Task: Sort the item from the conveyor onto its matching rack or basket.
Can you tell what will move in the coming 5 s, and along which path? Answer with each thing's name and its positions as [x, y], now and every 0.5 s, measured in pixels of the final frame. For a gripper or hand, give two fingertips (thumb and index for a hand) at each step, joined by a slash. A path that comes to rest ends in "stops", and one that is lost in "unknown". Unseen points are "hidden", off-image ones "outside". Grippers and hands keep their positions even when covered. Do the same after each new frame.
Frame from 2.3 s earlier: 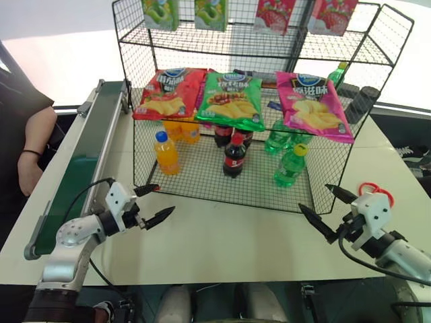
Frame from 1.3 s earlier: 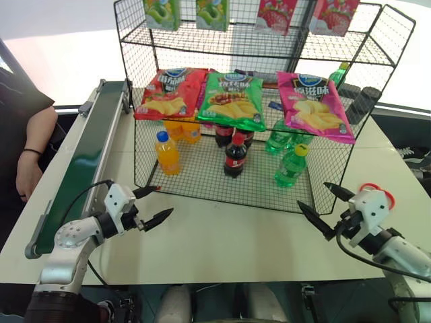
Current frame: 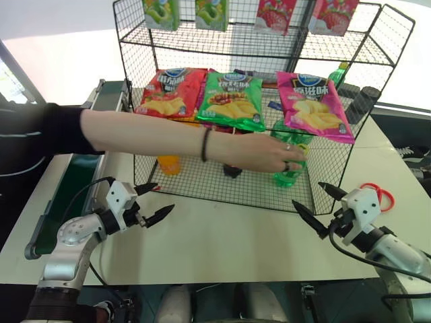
green soda bottle with yellow cap: [290, 167] [292, 166] [245, 180] [24, 51] [72, 62] [97, 74] [90, 88] [82, 104] [71, 123] [62, 134] [55, 138]
left gripper: [175, 205]/[158, 184] [176, 204]/[159, 183] [176, 204]/[159, 183] [170, 199]/[150, 180] [121, 181]/[92, 176] [90, 167]/[56, 170] [90, 163]/[55, 167] [90, 161]/[55, 166] [87, 158]/[53, 163] [82, 154]/[50, 157] [77, 148]/[48, 152]
right gripper: [292, 200]/[318, 182] [290, 201]/[316, 183] [286, 200]/[312, 182] [277, 197]/[302, 179] [254, 198]/[275, 179] [232, 204]/[250, 182] [219, 210]/[236, 184] [209, 214]/[224, 184] [203, 219]/[216, 185] [201, 220]/[214, 185] [201, 219]/[213, 184]
human hand: [286, 164]/[303, 167] [296, 155]/[307, 159] [225, 163]/[246, 154] [0, 17]/[13, 15] [54, 38]/[64, 38] [76, 72]/[83, 73] [36, 168]/[33, 177] [27, 200]/[20, 212] outside outside outside

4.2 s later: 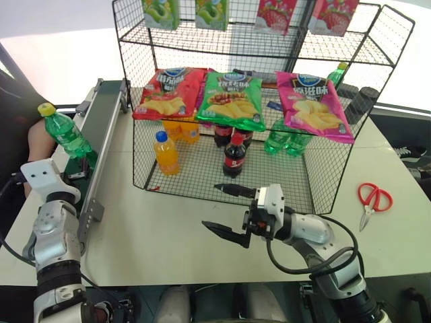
green soda bottle with yellow cap: [66, 132] [59, 136] [52, 139] [119, 138] [177, 160] [208, 172] [239, 184] [284, 176] [291, 164] stops
left gripper: [85, 157]/[51, 161] [80, 151]/[49, 155] [75, 146]/[47, 149] [141, 152]/[116, 149] [189, 179]/[170, 165] [216, 193]/[201, 170] [242, 207]/[231, 176] [230, 205]/[218, 177] [233, 208]/[221, 178] [234, 207]/[222, 177] [227, 205]/[215, 177]
right gripper: [201, 221]/[214, 186] [201, 220]/[213, 184] [201, 218]/[213, 183] [210, 206]/[224, 175] [216, 198]/[233, 171] [218, 193]/[239, 171] [221, 188]/[245, 170] [267, 173]/[296, 167] [279, 155]/[306, 156] [282, 158]/[310, 155] [286, 166]/[316, 159]

